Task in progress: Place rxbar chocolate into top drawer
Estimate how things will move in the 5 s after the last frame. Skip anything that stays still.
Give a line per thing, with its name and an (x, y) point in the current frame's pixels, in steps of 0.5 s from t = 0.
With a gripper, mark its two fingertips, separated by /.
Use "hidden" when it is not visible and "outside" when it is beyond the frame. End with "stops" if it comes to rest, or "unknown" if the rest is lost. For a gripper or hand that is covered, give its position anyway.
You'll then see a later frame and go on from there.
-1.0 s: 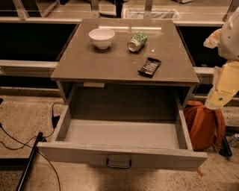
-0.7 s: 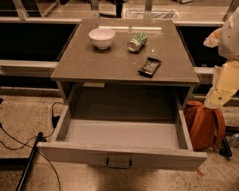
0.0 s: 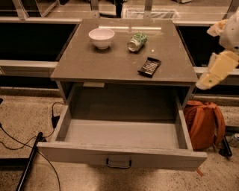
black rxbar chocolate bar: (150, 67) (150, 67) (150, 67) (150, 67) (150, 67) (149, 67) (148, 67) (149, 66) (156, 65) (158, 75) (153, 88)
robot gripper: (199, 86)/(209, 32) (185, 77)/(201, 38) (170, 74)/(186, 45) (158, 74)/(171, 48) (147, 75)/(158, 50) (142, 76)/(149, 55) (141, 73)/(146, 57) (142, 71)/(146, 58) (148, 71)/(153, 55) (149, 81)/(155, 63) (144, 95)/(149, 77)

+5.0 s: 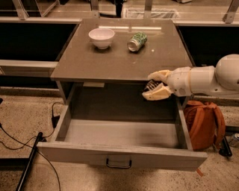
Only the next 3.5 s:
black rxbar chocolate bar: (153, 88) (142, 108) (135, 120) (130, 126) (129, 128) (128, 130) stops
robot gripper: (144, 95)/(149, 77) (136, 116)/(137, 98) (129, 129)/(130, 110) (125, 135)/(125, 116) (124, 137)/(124, 118) (124, 139)/(125, 117) (124, 141)/(127, 111) (132, 144)/(134, 104)

